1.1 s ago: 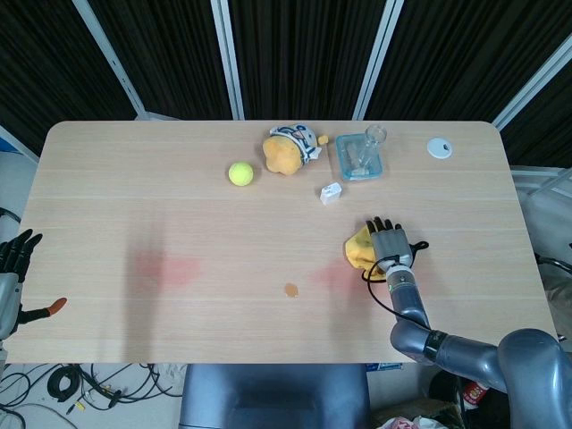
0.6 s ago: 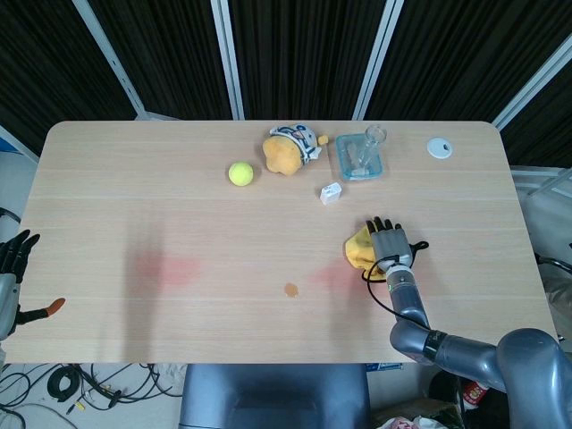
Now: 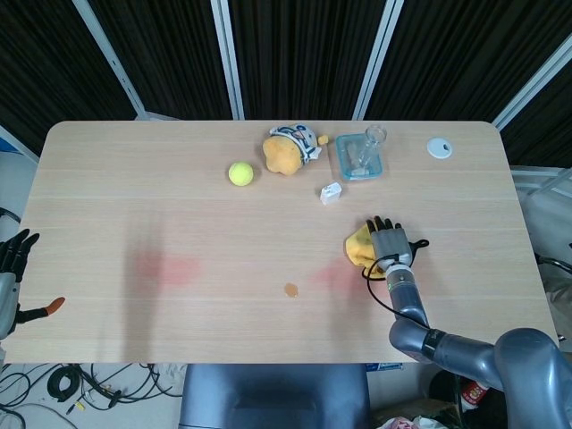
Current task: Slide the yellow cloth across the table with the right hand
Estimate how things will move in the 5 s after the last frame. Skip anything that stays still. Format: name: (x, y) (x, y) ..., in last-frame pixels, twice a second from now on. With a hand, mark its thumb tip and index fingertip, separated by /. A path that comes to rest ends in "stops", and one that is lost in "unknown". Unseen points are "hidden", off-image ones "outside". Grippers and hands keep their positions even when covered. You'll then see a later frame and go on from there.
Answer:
yellow cloth: (374, 248) (368, 251) (356, 260) (332, 275) (303, 286) (281, 287) (298, 280) (332, 273) (299, 286) (274, 301) (302, 282)
right robot hand: (370, 247)/(368, 220) (366, 249)/(365, 231) (357, 258)/(354, 243) (336, 279)/(330, 258) (305, 288)/(299, 269) (282, 289)/(276, 270) (299, 283)/(294, 265) (333, 276)/(329, 256) (302, 289)/(296, 270) (277, 304)/(270, 285) (304, 284)/(299, 265)

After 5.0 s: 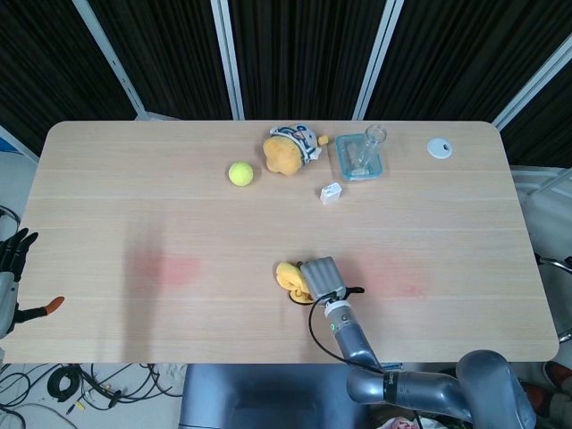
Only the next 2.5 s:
yellow cloth: (302, 282) (333, 262) (352, 256) (366, 255) stops
right robot hand: (304, 284)/(299, 265) (334, 265)/(332, 244) (355, 260)/(351, 227) (373, 265)/(367, 218) (410, 282)/(406, 228) (450, 296)/(449, 239)

